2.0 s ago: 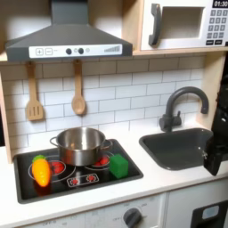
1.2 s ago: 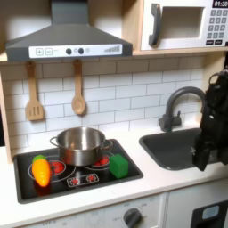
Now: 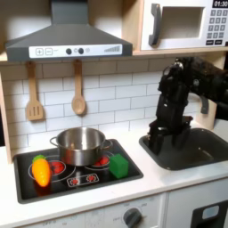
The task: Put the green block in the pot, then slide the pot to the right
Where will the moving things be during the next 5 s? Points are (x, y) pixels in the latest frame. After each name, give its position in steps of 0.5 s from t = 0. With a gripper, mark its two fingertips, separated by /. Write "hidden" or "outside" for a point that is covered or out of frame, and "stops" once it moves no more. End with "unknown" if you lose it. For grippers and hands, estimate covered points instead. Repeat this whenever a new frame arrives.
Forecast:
gripper: (154, 151)/(172, 146) (140, 149)/(157, 144) (130, 148)/(147, 142) (124, 149)/(140, 143) (118, 152)/(134, 146) (113, 155)/(129, 149) (111, 159)/(127, 154) (108, 164)/(125, 158) (108, 169)/(124, 164) (110, 173)/(123, 168) (113, 172)/(121, 169)

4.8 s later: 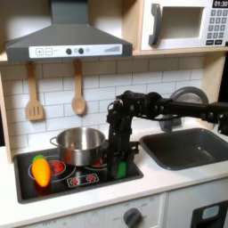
green block: (119, 167) (121, 165) (122, 157) (118, 142) (110, 129) (99, 127) (90, 126) (84, 126) (84, 128) (81, 141) (79, 148)
gripper: (113, 172)/(121, 169) (114, 172)/(122, 169) (120, 164)/(128, 161) (116, 148)/(125, 146) (103, 133)/(112, 130) (90, 131)/(99, 129) (82, 130)/(91, 127) (76, 131)/(85, 128) (78, 132)/(86, 130) (73, 133)/(90, 129) (72, 135)/(90, 130)

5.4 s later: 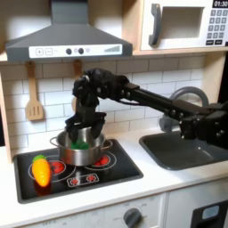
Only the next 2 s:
green block: (79, 148) (80, 148) (86, 149) (94, 150) (99, 151)
silver metal pot: (81, 146) (82, 147) (87, 148) (96, 149) (101, 149)
gripper: (73, 139)/(90, 135) (75, 145)/(92, 140) (85, 149)/(102, 145) (95, 146)/(112, 142) (104, 147)/(121, 142)

